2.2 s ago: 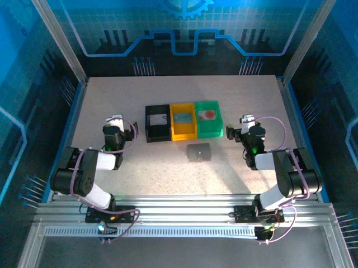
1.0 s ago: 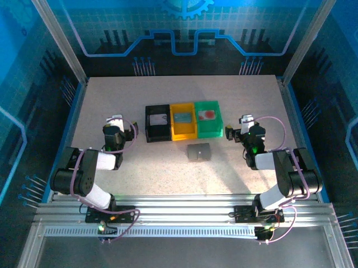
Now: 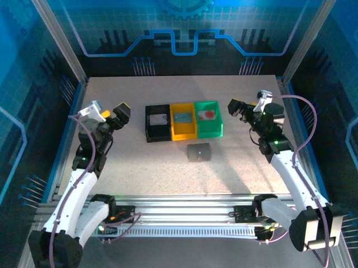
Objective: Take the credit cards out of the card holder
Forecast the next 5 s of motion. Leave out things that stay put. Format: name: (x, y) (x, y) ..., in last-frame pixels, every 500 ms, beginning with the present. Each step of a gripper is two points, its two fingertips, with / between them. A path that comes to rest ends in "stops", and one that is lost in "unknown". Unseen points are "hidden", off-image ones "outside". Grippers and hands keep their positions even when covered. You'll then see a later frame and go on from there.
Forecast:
grey card holder: (199, 152) (199, 152) (199, 152) (199, 152) (199, 152) (199, 152) (198, 153) (197, 155) (195, 156) (197, 164) (199, 168)
robot's left gripper: (109, 111)/(124, 103) (132, 139)/(149, 132) (136, 150)/(155, 144) (136, 148)/(155, 143) (138, 150)/(157, 145) (141, 152)/(160, 148) (143, 154)/(163, 151) (146, 156)/(165, 153) (145, 156)/(164, 151) stops
robot's right gripper: (233, 100)/(250, 104) (216, 134)/(235, 135) (204, 157)/(220, 155) (197, 154)/(210, 152) (195, 151)/(204, 150) (197, 153)/(203, 152) (200, 153)/(202, 153) (197, 156)/(197, 156) (192, 157)/(192, 157) (200, 167)/(200, 167) (209, 167)/(209, 167)

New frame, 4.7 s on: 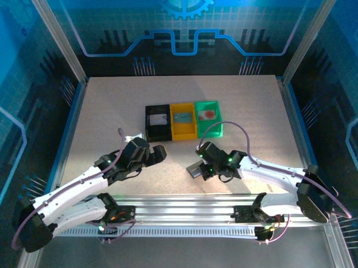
grey card holder: (198, 168) (200, 168) (187, 160) (191, 170) (202, 168) (200, 167) (196, 168) stops
robot's left gripper: (144, 158)/(162, 152) (144, 158)/(161, 151) (141, 163)/(158, 155) (139, 165)/(153, 155) (139, 166)/(154, 157) (140, 169)/(155, 160) (142, 167)/(158, 159) (148, 167)/(164, 162) (162, 168)/(175, 166) (167, 169)/(181, 166) (168, 167)/(182, 165)
robot's right gripper: (204, 168)/(204, 168) (206, 162)/(206, 162) (188, 160)/(188, 160) (200, 171)/(200, 171) (210, 167)/(212, 166) (200, 162)/(205, 159) (184, 165)/(188, 163) (184, 168)/(187, 167) (189, 169)/(190, 169) (191, 170)/(192, 170) (192, 171)/(193, 171)

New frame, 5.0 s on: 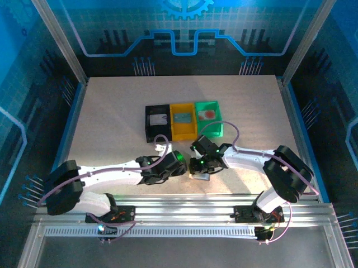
grey card holder: (196, 169) (195, 169) (193, 168) (193, 168) (192, 168) (190, 168) stops
robot's left gripper: (168, 167)/(182, 165) (170, 170)/(179, 169) (170, 173)/(177, 171) stops
robot's right gripper: (192, 171)/(193, 171) (192, 170)/(193, 170) (199, 166)/(204, 166) (201, 168)/(208, 168) (202, 169)/(208, 169) (201, 168)/(205, 168) (197, 165)/(201, 165) (198, 165)/(203, 165) (198, 167)/(204, 167) (198, 166)/(202, 166) (194, 164)/(197, 164)

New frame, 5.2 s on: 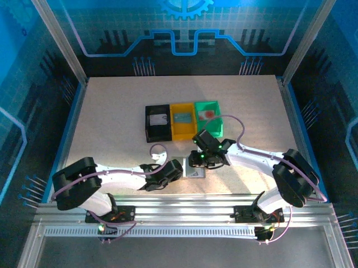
robot's left gripper: (170, 174)/(176, 172) (165, 182)/(172, 180) (157, 182)/(164, 180) (155, 183)/(164, 180) (159, 175)/(169, 172) (163, 175)/(173, 173) stops
robot's right gripper: (191, 163)/(195, 163) (183, 162)/(187, 162) (179, 164)/(183, 164) (179, 164)/(184, 164) (184, 163)/(188, 163) (183, 163)/(186, 164) (186, 166)/(189, 166) (185, 167)/(188, 167) stops

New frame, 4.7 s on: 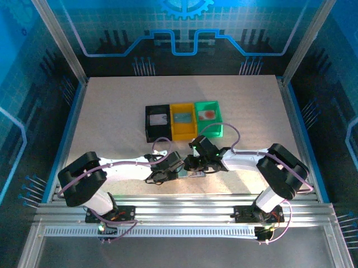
teal credit card: (181, 167) (181, 167) (182, 166) (184, 165) (184, 164) (185, 164) (188, 161) (192, 159) (192, 161) (186, 167) (182, 172)
robot's left gripper: (162, 178)/(172, 176) (162, 178)/(172, 176) (162, 178)/(172, 176) (162, 177)/(172, 176) (162, 177)/(172, 175) (162, 177)/(172, 176) (162, 178)/(172, 176) (162, 177)/(173, 175) (159, 160)/(172, 158) (168, 163)/(178, 164) (175, 167)/(181, 168)
robot's right gripper: (185, 166)/(186, 166) (185, 165)/(185, 165) (187, 166)/(187, 166) (191, 163)/(191, 163) (191, 164)/(191, 164) (187, 165)/(188, 165) (186, 166)/(186, 166) (193, 161)/(193, 161) (200, 159)/(200, 159) (191, 166)/(191, 166) (187, 172)/(187, 172)

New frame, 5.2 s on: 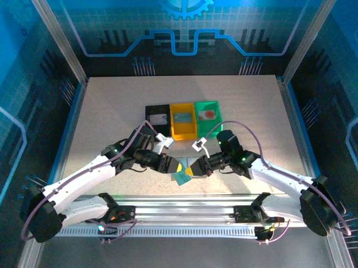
teal credit card: (181, 173) (180, 173) (179, 169) (176, 160) (179, 157) (180, 155) (182, 145) (185, 130) (186, 120) (184, 118) (183, 117)
robot's left gripper: (176, 167)/(181, 169) (177, 168)/(178, 168) (177, 164)/(177, 164) (169, 154)/(169, 154) (172, 154)/(172, 154) (173, 153)/(173, 153) (158, 147)/(171, 147) (130, 145)/(151, 148) (123, 144)/(145, 147) stops
robot's right gripper: (186, 172)/(186, 172) (186, 172)/(186, 172) (189, 166)/(191, 164) (191, 166)/(194, 164) (185, 162)/(187, 160) (186, 159)/(186, 159) (193, 144)/(193, 144) (198, 124)/(198, 124) (187, 117)/(187, 117) stops

